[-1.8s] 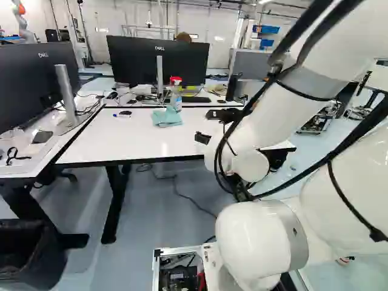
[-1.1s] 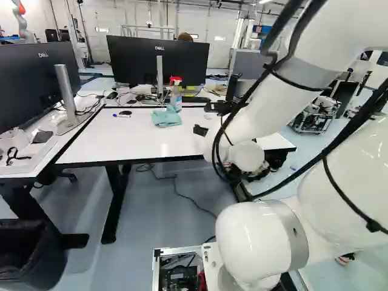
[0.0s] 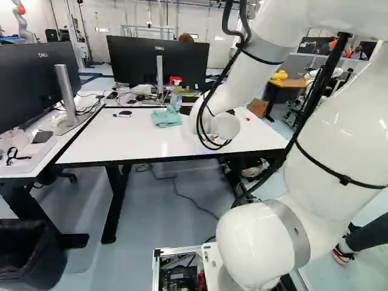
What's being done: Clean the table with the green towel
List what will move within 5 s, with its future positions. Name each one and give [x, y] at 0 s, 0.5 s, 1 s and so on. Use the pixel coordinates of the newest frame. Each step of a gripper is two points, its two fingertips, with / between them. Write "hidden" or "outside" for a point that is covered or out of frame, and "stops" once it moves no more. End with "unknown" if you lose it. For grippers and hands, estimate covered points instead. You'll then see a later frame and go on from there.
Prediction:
green towel: [167, 117] [167, 117] [167, 117] [167, 117] [167, 117] [167, 117] [167, 118] [167, 118] [167, 117] [170, 116] [174, 113]
robot's right gripper: [183, 108]/[207, 107] [176, 104]/[199, 103] [170, 102]/[192, 100] [162, 103]/[184, 102] [161, 107]/[181, 106] [157, 112]/[177, 110] [157, 118]/[177, 117] [160, 119]/[172, 118] [166, 118]/[167, 118] [166, 115]/[167, 115] [171, 109]/[172, 109]

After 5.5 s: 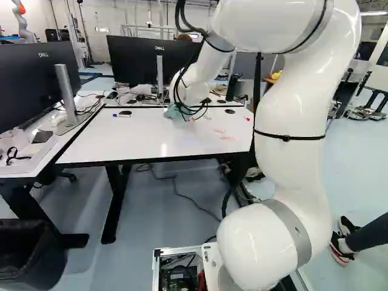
green towel: [178, 111] [186, 114] [195, 116] [203, 118] [212, 120] [219, 123] [225, 126] [228, 129] [229, 133] [229, 135] [230, 138]
robot's right gripper: [179, 107]/[180, 107] [187, 109]/[188, 109] [195, 112]/[197, 112] [204, 114]/[205, 114] [213, 116]/[215, 116] [223, 118]/[225, 118] [230, 119]/[232, 120] [230, 123]/[231, 123] [229, 129]/[230, 129] [228, 135]/[230, 136] [228, 138]/[229, 139]

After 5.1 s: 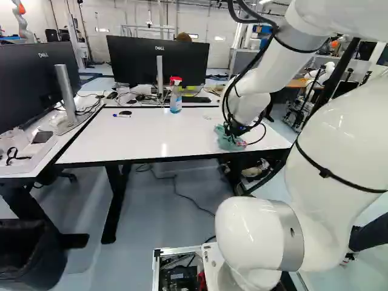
green towel: [230, 138] [230, 138] [230, 136] [229, 132] [227, 128] [224, 129] [222, 131] [224, 133] [228, 135] [231, 135] [231, 132]
robot's right gripper: [228, 138]/[229, 139] [228, 138]/[229, 139] [228, 136]/[230, 137] [229, 131]/[230, 132] [226, 127]/[227, 127] [219, 126]/[220, 126] [218, 130]/[220, 130] [220, 135]/[222, 135] [229, 138]/[230, 138] [235, 137]/[237, 137] [232, 132]/[234, 132]

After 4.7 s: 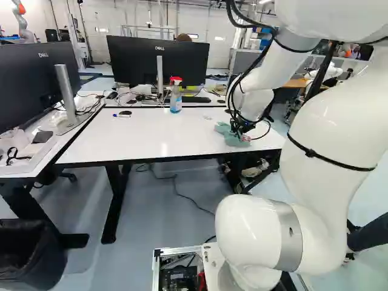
green towel: [232, 134] [230, 130] [226, 127] [222, 126] [221, 129] [222, 132] [220, 134] [216, 134] [209, 135] [202, 137] [201, 138]
robot's right gripper: [234, 135]/[236, 135] [231, 130]/[232, 131] [227, 126]/[229, 126] [220, 125]/[222, 125] [219, 129]/[220, 129] [219, 134]/[221, 134] [220, 135]/[222, 136] [214, 131]/[215, 131] [205, 131]/[207, 131] [199, 133]/[200, 134] [199, 134]/[200, 134]

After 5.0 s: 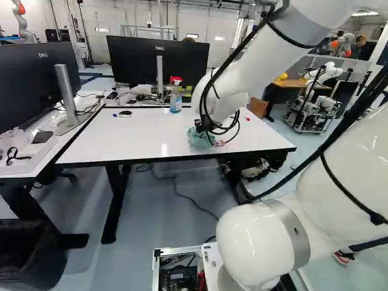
green towel: [201, 138] [200, 134] [199, 124] [203, 121] [206, 120] [208, 119] [210, 119] [210, 122] [210, 124] [211, 126] [215, 128]
robot's right gripper: [199, 134]/[200, 134] [199, 130]/[200, 130] [199, 119]/[201, 119] [201, 115]/[203, 115] [209, 113]/[210, 113] [211, 111]/[212, 111] [210, 116]/[211, 116] [209, 119]/[211, 120] [209, 123]/[210, 123] [209, 127]/[210, 127] [215, 130]/[216, 130]

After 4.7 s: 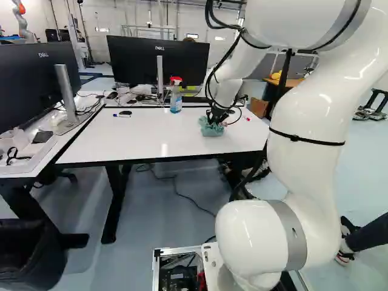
green towel: [211, 127] [217, 129] [222, 128] [221, 126] [215, 125] [209, 125] [207, 128] [211, 130] [213, 130] [212, 127] [209, 126]
robot's right gripper: [210, 128]/[212, 128] [218, 131]/[220, 131] [225, 130]/[226, 130] [222, 126]/[223, 126] [214, 125]/[215, 125] [206, 125]/[208, 125] [205, 129]/[206, 129] [210, 132]/[212, 133] [217, 131]/[218, 131] [214, 127]/[216, 127] [207, 126]/[209, 126]

